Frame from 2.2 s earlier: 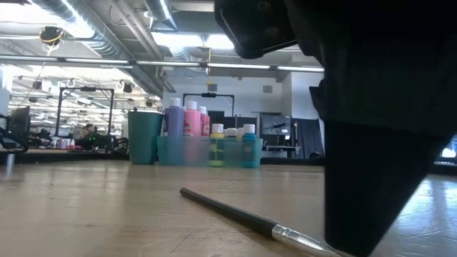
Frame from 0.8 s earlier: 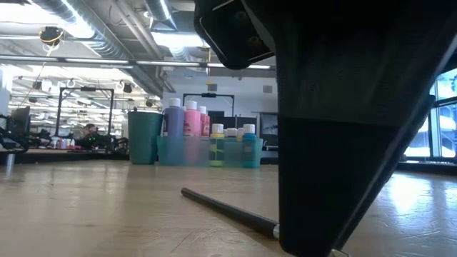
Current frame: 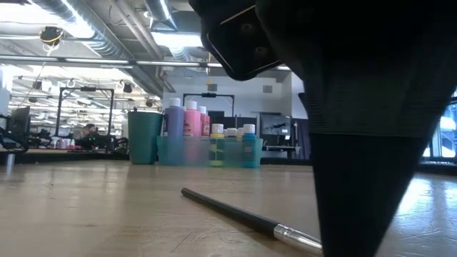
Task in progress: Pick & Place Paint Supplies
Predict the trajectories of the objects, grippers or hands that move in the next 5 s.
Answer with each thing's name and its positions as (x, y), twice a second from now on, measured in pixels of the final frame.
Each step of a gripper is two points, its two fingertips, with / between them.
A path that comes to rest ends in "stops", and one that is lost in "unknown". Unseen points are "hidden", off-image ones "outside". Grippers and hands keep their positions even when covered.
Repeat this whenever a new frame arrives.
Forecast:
black-handled paintbrush: (270, 227) (270, 227) (270, 227) (270, 227) (265, 228) (244, 228) (253, 204) (275, 178) hidden hidden hidden
robot's right gripper: outside outside outside outside outside outside (367, 244)/(366, 244) (373, 192)/(373, 192) outside outside outside

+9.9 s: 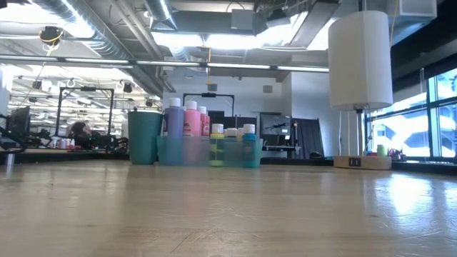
black-handled paintbrush: hidden hidden hidden hidden hidden (162, 4) (147, 28) (149, 47) (149, 65) (149, 84) (151, 94)
robot's left gripper: outside outside outside outside outside outside (156, 17)/(156, 16) (155, 38)/(156, 38) (158, 58)/(158, 58) (157, 75)/(157, 75) (157, 86)/(158, 86)

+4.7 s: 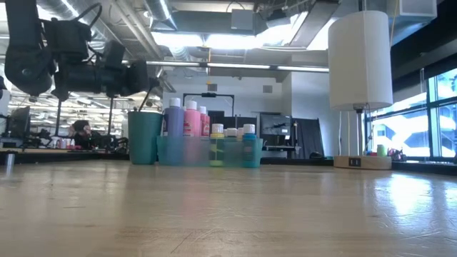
black-handled paintbrush: (150, 90) (151, 95) (151, 96) (146, 118) (142, 134) stops
robot's left gripper: (157, 83)/(157, 83) (158, 89)/(158, 89) (158, 89)/(159, 89) (158, 98)/(160, 97) (155, 98)/(159, 98) (157, 62)/(161, 59) (157, 29)/(157, 29) (156, 58)/(156, 58) (149, 67)/(149, 67) (148, 68)/(148, 68) (146, 76)/(146, 76)
robot's right gripper: outside outside outside outside outside outside outside outside outside (392, 7)/(392, 7) (368, 52)/(368, 52)

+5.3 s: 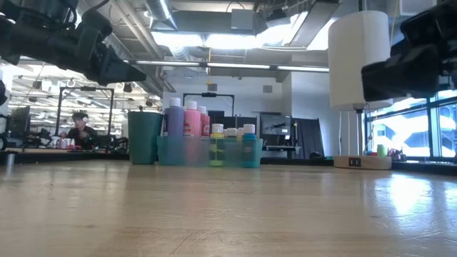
robot's left gripper: (146, 77)/(146, 77) (145, 78)/(145, 78) (145, 79)/(145, 79) (145, 78)/(145, 78) (145, 77)/(145, 77) (145, 71)/(145, 71) (143, 66)/(143, 66) (134, 46)/(134, 46) (110, 29)/(110, 29) (108, 35)/(108, 35) (116, 58)/(116, 58)
robot's right gripper: (364, 77)/(364, 77) (363, 92)/(363, 92) (373, 91)/(373, 91) (364, 90)/(364, 90) (366, 88)/(366, 88) (390, 68)/(390, 68) (383, 46)/(383, 46) stops

